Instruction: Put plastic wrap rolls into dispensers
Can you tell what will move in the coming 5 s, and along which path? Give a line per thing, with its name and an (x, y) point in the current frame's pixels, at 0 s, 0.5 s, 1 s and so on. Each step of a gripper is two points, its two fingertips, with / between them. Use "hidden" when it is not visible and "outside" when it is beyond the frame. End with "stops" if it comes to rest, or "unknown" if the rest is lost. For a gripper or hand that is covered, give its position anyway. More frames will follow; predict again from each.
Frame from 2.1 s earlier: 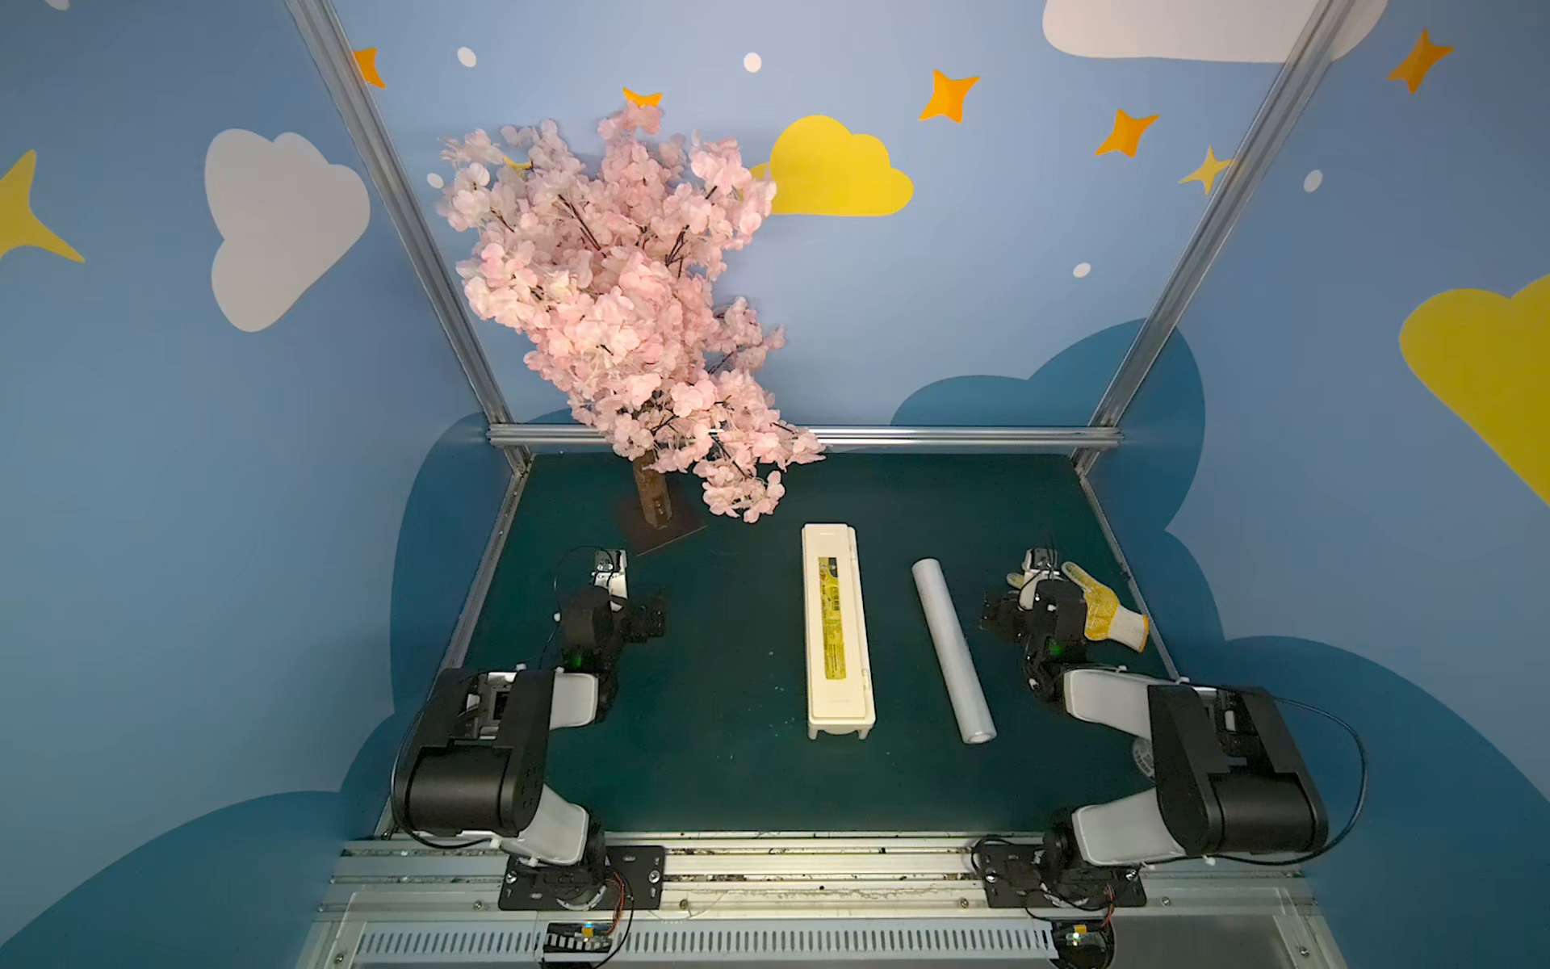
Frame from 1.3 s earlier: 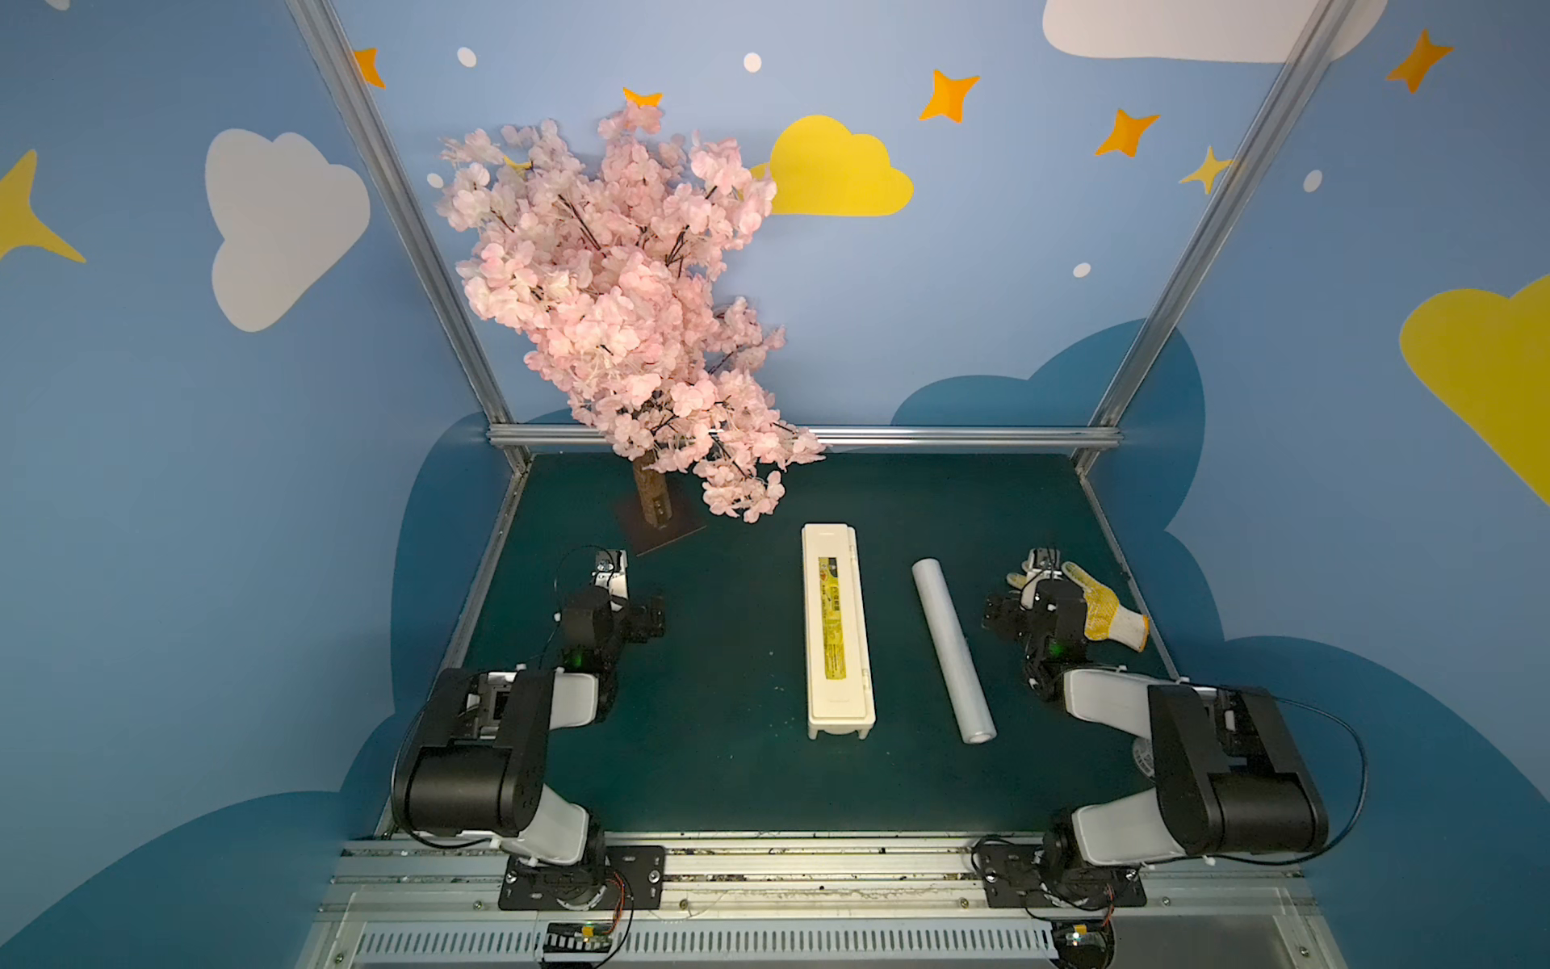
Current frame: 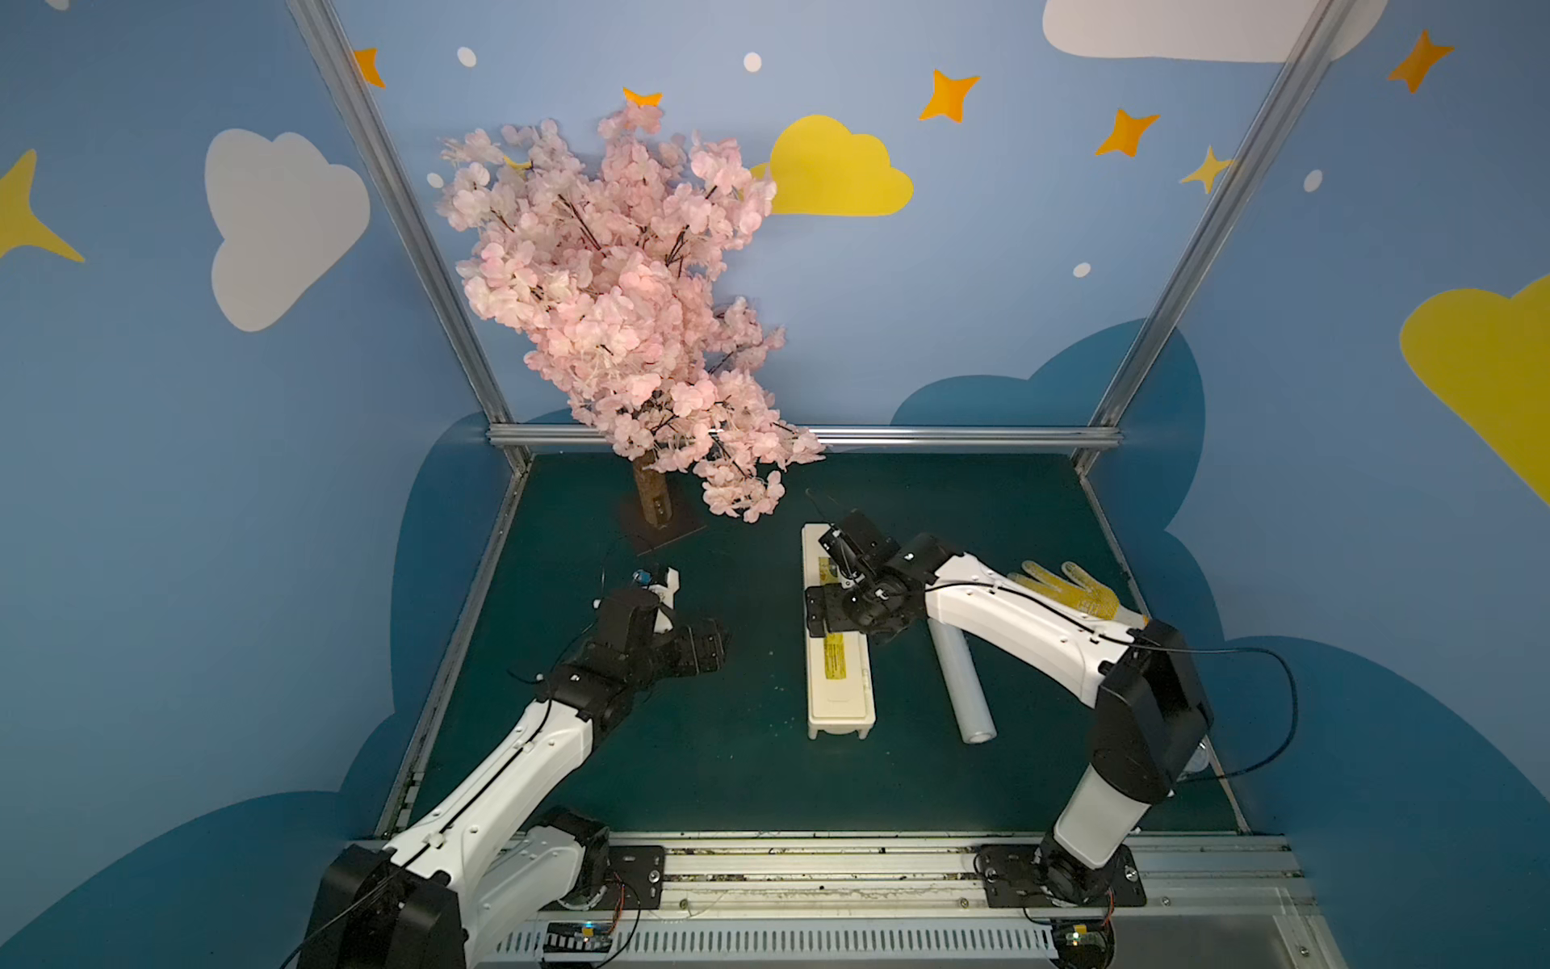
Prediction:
cream dispenser lid with yellow label: (836, 623) (836, 623) (836, 623) (838, 623) (836, 598) (833, 574) stops
cream dispenser base tray: (836, 635) (836, 635) (836, 635) (838, 632) (833, 608) (828, 584) (824, 585) (821, 586) stops
left gripper: (719, 625)/(719, 664) (734, 640)/(731, 678) (736, 640)/(734, 678) (753, 654)/(746, 693) (762, 661)/(779, 695) (770, 669)/(811, 698) (770, 648)/(821, 681) stops
right gripper: (809, 618)/(869, 627) (804, 632)/(874, 637) (802, 640)/(874, 642) (806, 637)/(872, 640) (809, 598)/(869, 612) (811, 560)/(867, 584) (809, 560)/(864, 587) (809, 560)/(862, 589) (809, 557)/(862, 586) stops

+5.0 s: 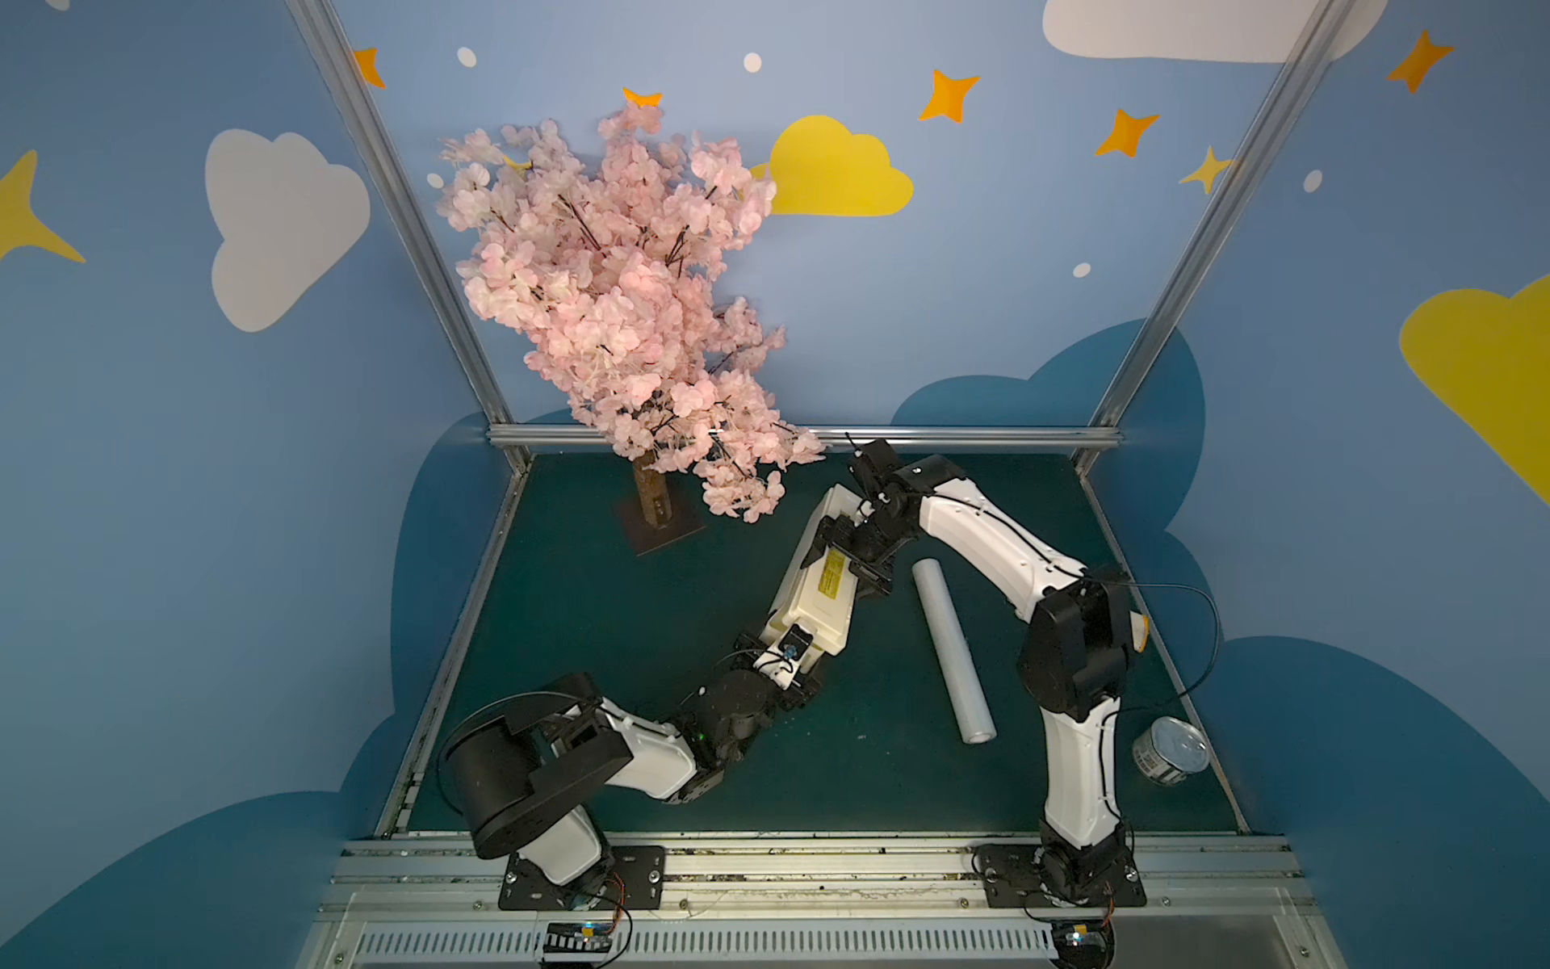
cream dispenser lid with yellow label: (833, 569) (849, 553) (873, 536) (874, 574) (889, 596) (881, 596) (874, 601) stops
left gripper: (758, 644)/(819, 671) (752, 646)/(815, 673) (742, 645)/(807, 673) (730, 647)/(804, 680) (714, 647)/(794, 676) (746, 625)/(780, 647) (790, 635)/(821, 654) (840, 631)/(861, 657) (844, 636)/(864, 665) (849, 630)/(867, 658) (833, 612)/(834, 644)
right gripper: (814, 547)/(867, 579) (826, 537)/(881, 567) (846, 529)/(904, 551) (850, 578)/(910, 586) (860, 598)/(920, 601) (852, 598)/(915, 601) (843, 596)/(906, 601) (843, 591)/(906, 598) (843, 589)/(906, 598) (846, 582)/(914, 595) (892, 588)/(959, 601)

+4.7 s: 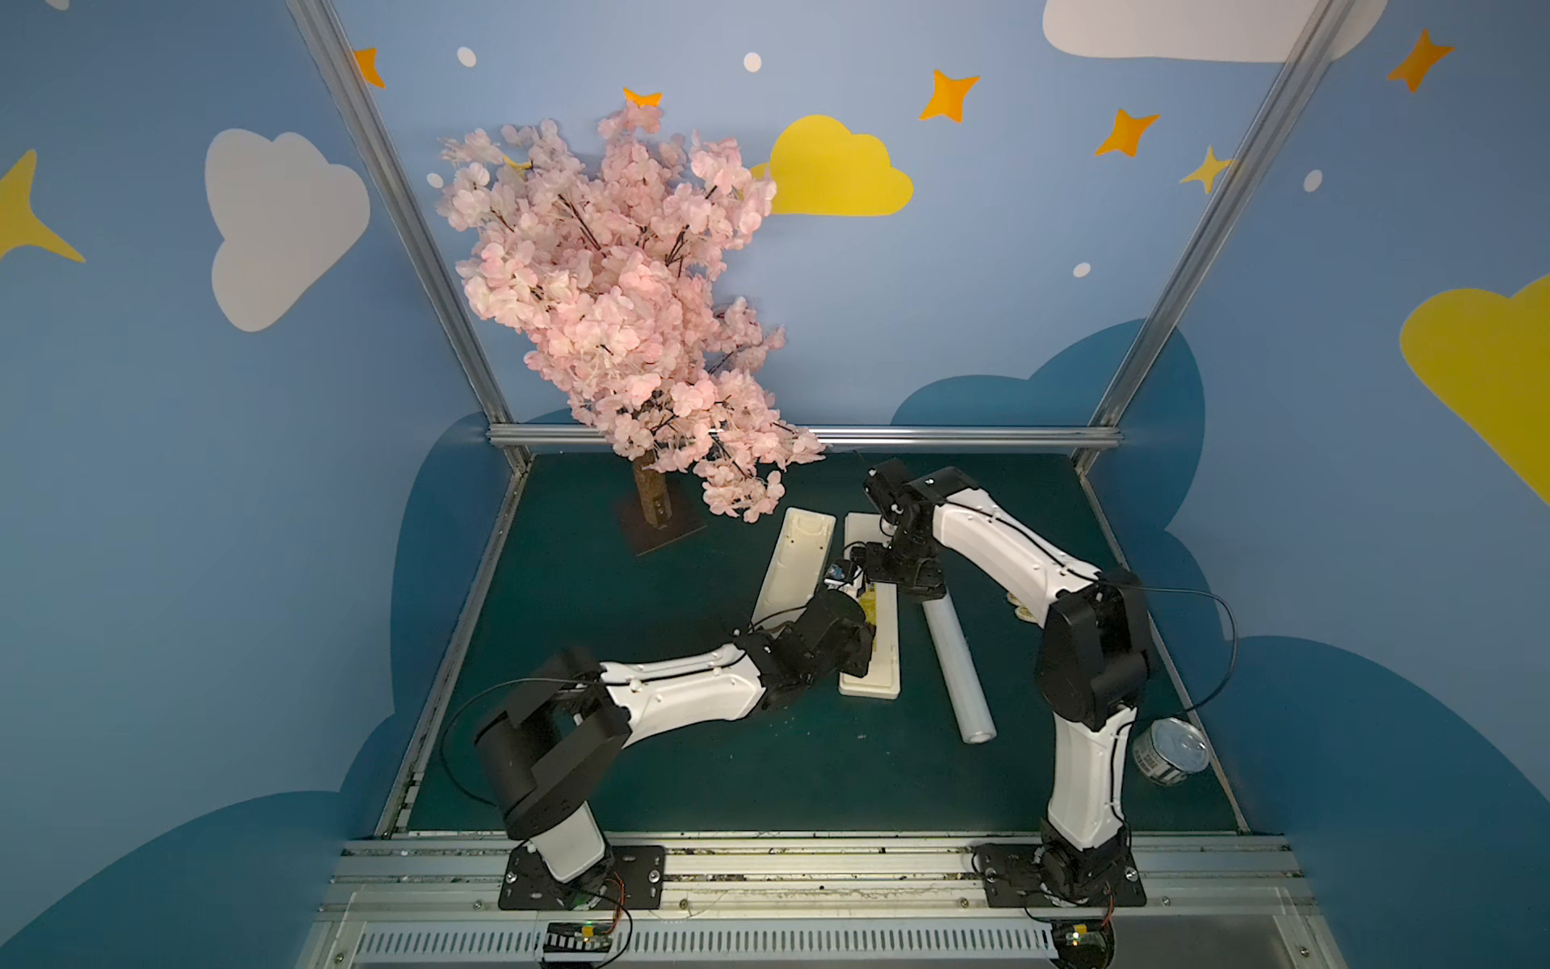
cream dispenser base tray: (787, 606) (787, 606) (787, 606) (787, 606) (798, 610) (810, 610) stops
plastic wrap roll: (952, 649) (952, 649) (952, 649) (950, 649) (954, 649) (931, 607) (856, 589) (819, 594) (815, 603) stops
left gripper: (852, 623)/(869, 649) (816, 611)/(811, 645) (780, 623)/(775, 657) (777, 631)/(772, 665) (803, 645)/(798, 679) (819, 638)/(814, 670) (767, 627)/(767, 662) (741, 627)/(743, 665) stops
right gripper: (850, 574)/(920, 589) (911, 599)/(974, 610) (921, 617)/(977, 628) (929, 627)/(973, 635) (934, 627)/(973, 633) (914, 588)/(953, 592) (837, 574)/(876, 579) (799, 580)/(838, 585) (796, 594)/(835, 597) stops

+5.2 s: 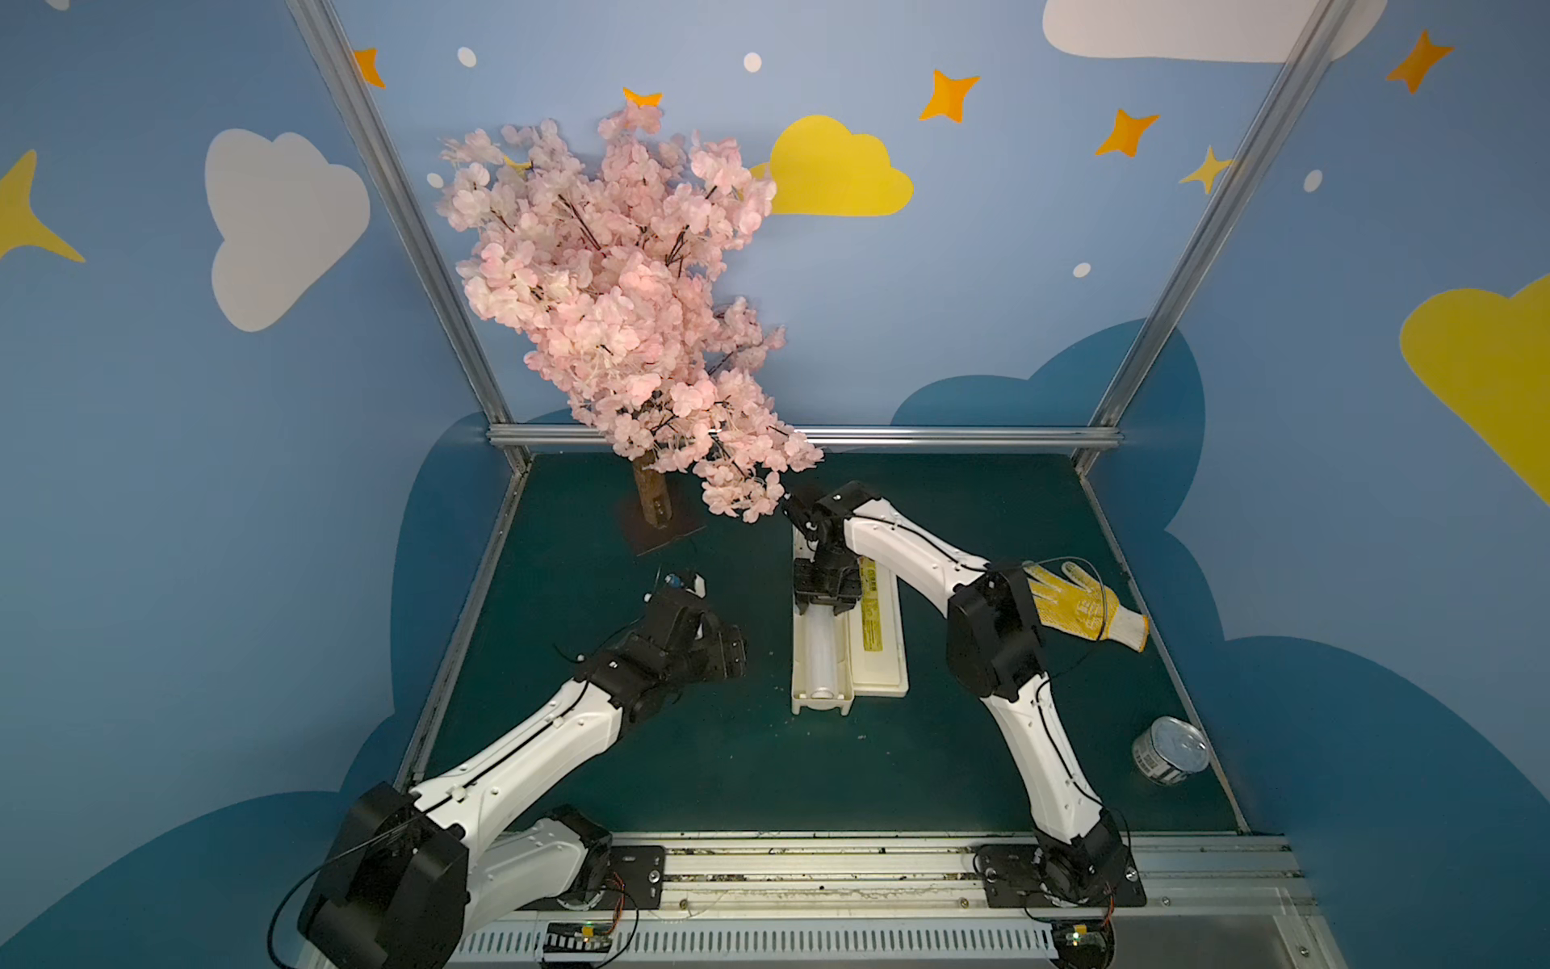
left gripper: (739, 632)/(741, 671) (740, 632)/(742, 671) (741, 632)/(744, 671) (747, 630)/(747, 671) (752, 628)/(752, 667) (757, 624)/(757, 664) (773, 626)/(773, 665) (796, 631)/(794, 667) (812, 635)/(810, 669) (818, 637)/(816, 671) (828, 637)/(826, 668)
right gripper: (797, 603)/(840, 606) (797, 599)/(845, 603) (797, 595)/(851, 600) (797, 577)/(860, 581) (840, 573)/(905, 577) (859, 583)/(922, 584) (861, 590)/(923, 589) stops

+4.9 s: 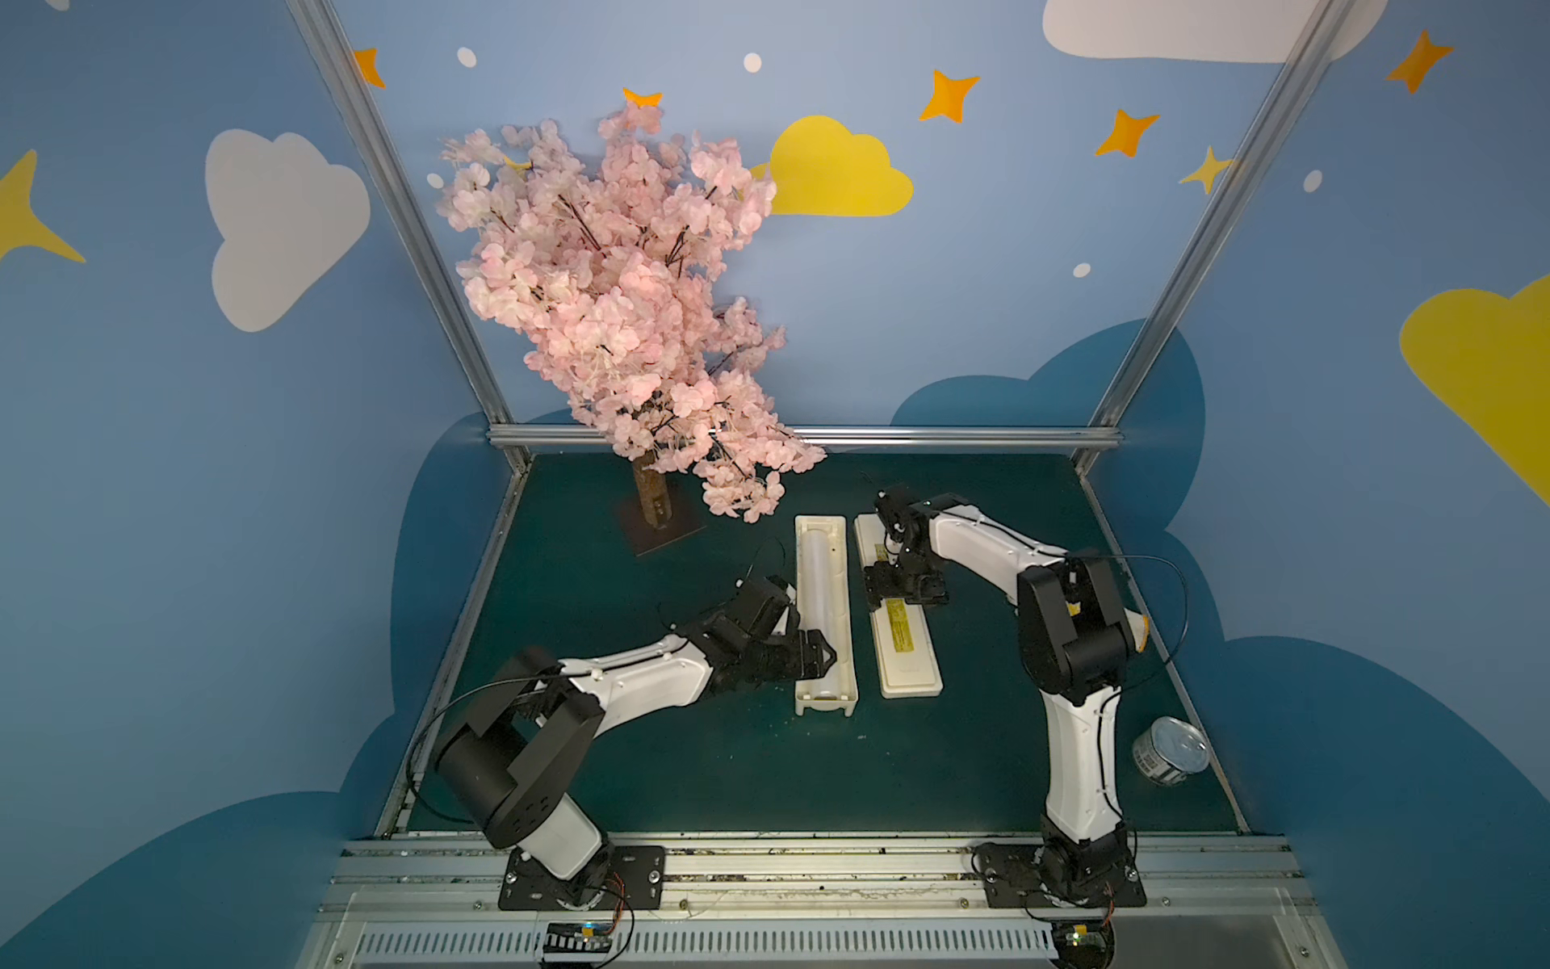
cream dispenser lid with yellow label: (896, 606) (890, 587) (885, 569) (861, 577) (845, 589) stops
left gripper: (828, 640)/(826, 671) (828, 628)/(825, 661) (828, 617)/(824, 651) (794, 626)/(791, 661) (780, 632)/(777, 669) (782, 635)/(780, 669) (787, 633)/(785, 670) (790, 639)/(787, 675) (805, 646)/(800, 682) (818, 651)/(811, 685) (833, 649)/(826, 681)
right gripper: (867, 598)/(925, 596) (861, 582)/(922, 579) (856, 567)/(918, 562) (831, 575)/(894, 572) (819, 586)/(881, 584) (814, 591)/(877, 589) stops

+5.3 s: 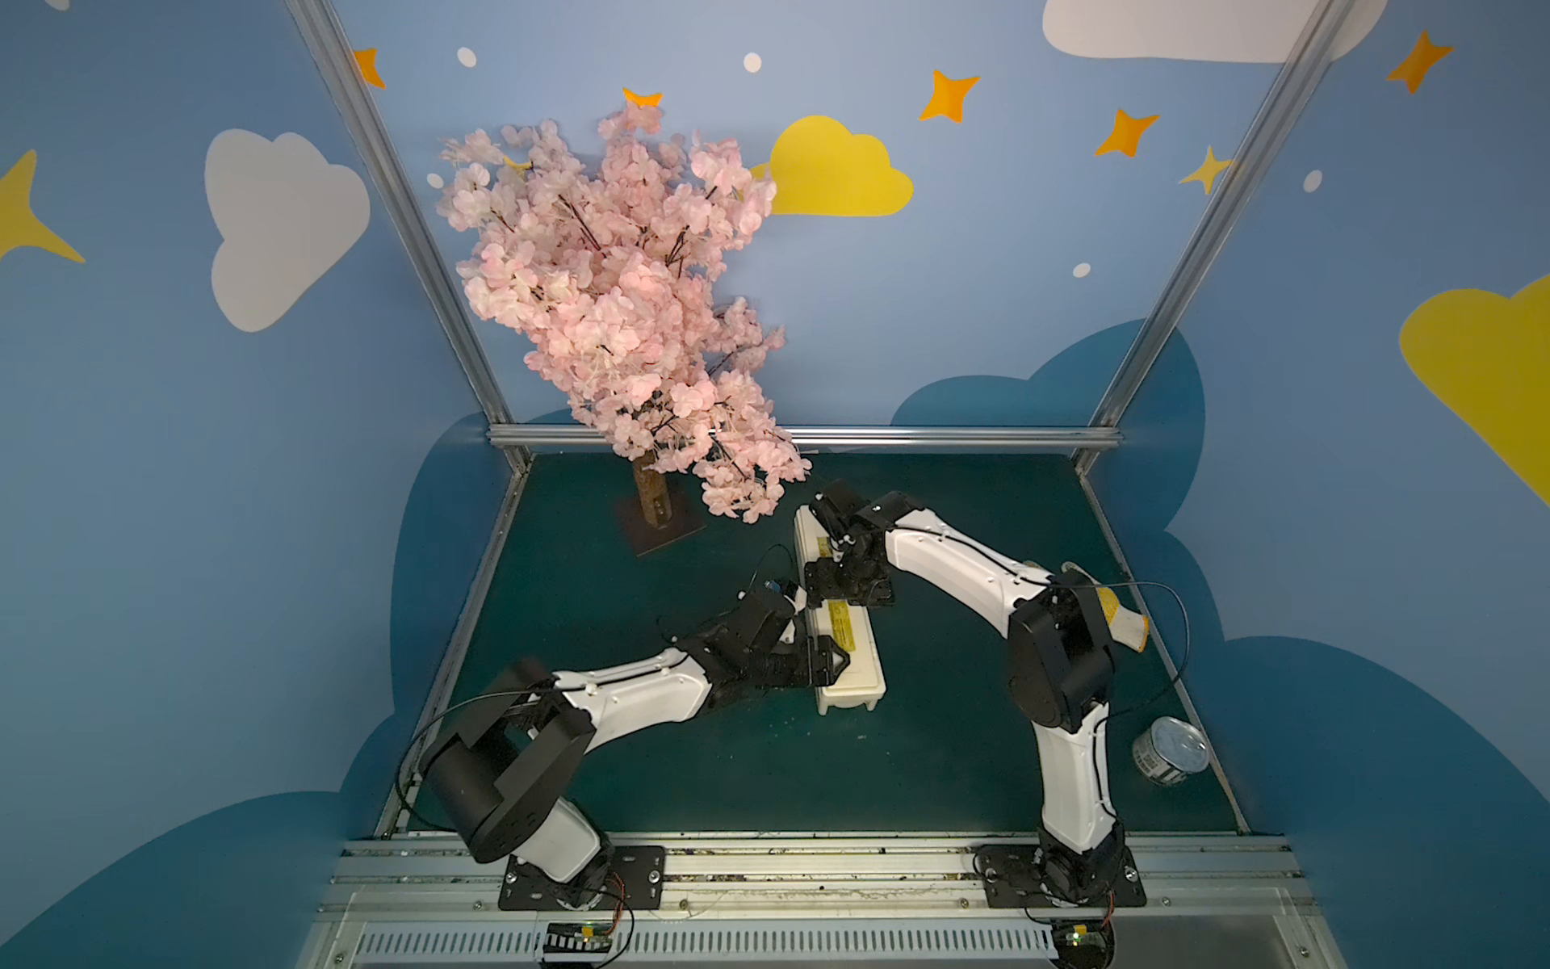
left gripper: (843, 647)/(836, 678) (840, 635)/(836, 666) (842, 631)/(837, 663) (842, 630)/(837, 661) (840, 630)/(836, 662) (838, 632)/(834, 664) (831, 632)/(826, 664) (828, 632)/(823, 664) (826, 632)/(821, 664) (809, 651)/(804, 682) (793, 670)/(788, 701)
right gripper: (809, 601)/(872, 598) (809, 598)/(872, 598) (811, 596)/(875, 600) (813, 591)/(877, 598) (823, 585)/(874, 598) (854, 595)/(865, 622) (850, 620)/(857, 649) (845, 642)/(855, 673) (826, 647)/(840, 678) stops

